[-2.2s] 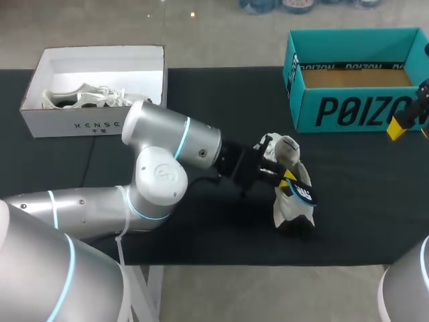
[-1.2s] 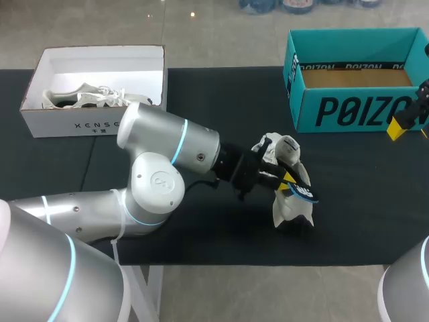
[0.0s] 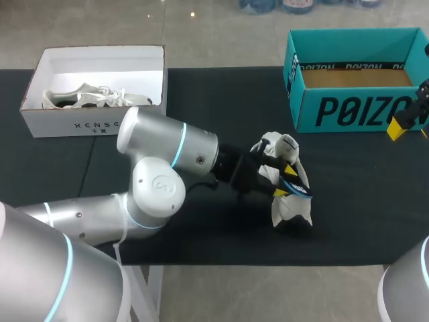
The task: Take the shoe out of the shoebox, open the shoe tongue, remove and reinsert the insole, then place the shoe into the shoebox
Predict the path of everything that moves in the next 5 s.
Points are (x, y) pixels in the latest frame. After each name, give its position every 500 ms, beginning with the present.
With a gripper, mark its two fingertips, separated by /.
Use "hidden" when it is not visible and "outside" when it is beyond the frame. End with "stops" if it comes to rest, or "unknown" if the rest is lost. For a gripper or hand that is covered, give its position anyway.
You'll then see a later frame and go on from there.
robot's left gripper: (295, 177)/(288, 191) (298, 186)/(297, 188) (292, 180)/(292, 182) (297, 179)/(291, 190) (294, 185)/(293, 187) (291, 183)/(290, 184) (297, 173)/(282, 193) (293, 170)/(266, 195) (296, 174)/(265, 195) (292, 182)/(265, 194) (285, 191)/(282, 192)

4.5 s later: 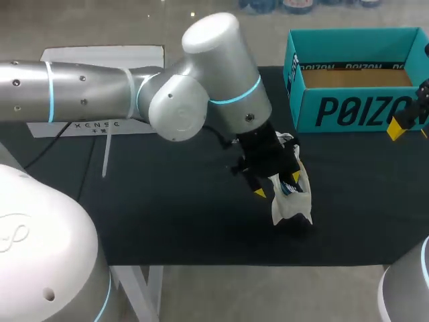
robot's left gripper: (292, 182)/(265, 194) (285, 191)/(282, 192) (279, 193)/(279, 193) (286, 188)/(286, 188) (289, 187)/(289, 187) (293, 193)/(293, 193) (294, 196)/(294, 196) (292, 200)/(292, 200) (295, 204)/(295, 204) (292, 180)/(292, 180) (290, 176)/(287, 177)

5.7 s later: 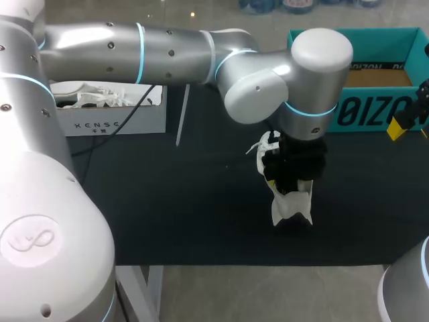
robot's left gripper: (304, 175)/(273, 183) (305, 174)/(273, 181) (303, 166)/(272, 173) (304, 158)/(272, 165) (300, 135)/(267, 144) (285, 125)/(271, 129) (283, 145)/(283, 145) (282, 163)/(282, 163) (281, 170)/(281, 170) (283, 171)/(268, 186) (283, 166)/(263, 191)

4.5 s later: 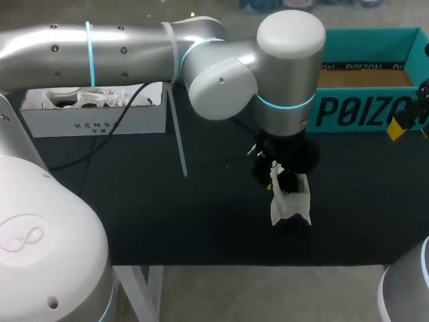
white sneaker with black patches: (286, 180) (286, 180) (286, 180) (286, 180) (286, 180) (286, 180) (287, 176) (290, 166) (270, 156) (248, 150) (240, 146)
black insole with blue edge: (286, 181) (286, 181) (286, 181) (286, 181) (286, 181) (286, 181) (287, 178) (290, 169) hidden hidden hidden
robot's left gripper: (283, 171)/(268, 186) (283, 166)/(263, 191) (280, 175)/(275, 206) (288, 184)/(287, 215) (294, 189)/(295, 219) (294, 194)/(296, 223) (296, 201)/(298, 219) (298, 209)/(298, 211) (271, 199)/(271, 201) (231, 190)/(229, 192) (217, 184)/(215, 186)

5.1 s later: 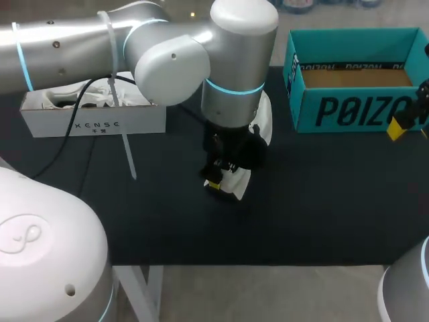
white sneaker with black patches: (239, 145) (238, 141) (194, 111) (150, 81) (136, 67) (124, 57) (103, 53) (80, 49) (81, 50) (89, 59) (92, 64)
robot's left gripper: (217, 184)/(215, 186) (209, 177)/(207, 178) (157, 133)/(154, 134) (94, 92)/(91, 92) (84, 84)/(81, 84) (74, 76)/(71, 77) (38, 45)/(35, 45) (14, 35)/(11, 34) (24, 37)/(21, 37) (36, 53)/(33, 53) (42, 55)/(39, 54)

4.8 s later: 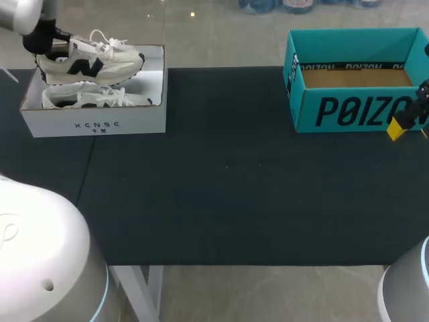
white sneaker with black patches: (90, 61) (95, 68) (100, 74) (101, 76) (99, 76) (96, 80) stops
robot's left gripper: (38, 55)/(36, 55) (51, 61)/(49, 60) (53, 70)/(51, 70) (56, 74)/(52, 73) (60, 56)/(33, 51) (65, 57)/(34, 55) (63, 57)/(31, 58) (49, 60)/(14, 63) (49, 61)/(14, 64) (50, 72)/(16, 77) (59, 83)/(27, 85)

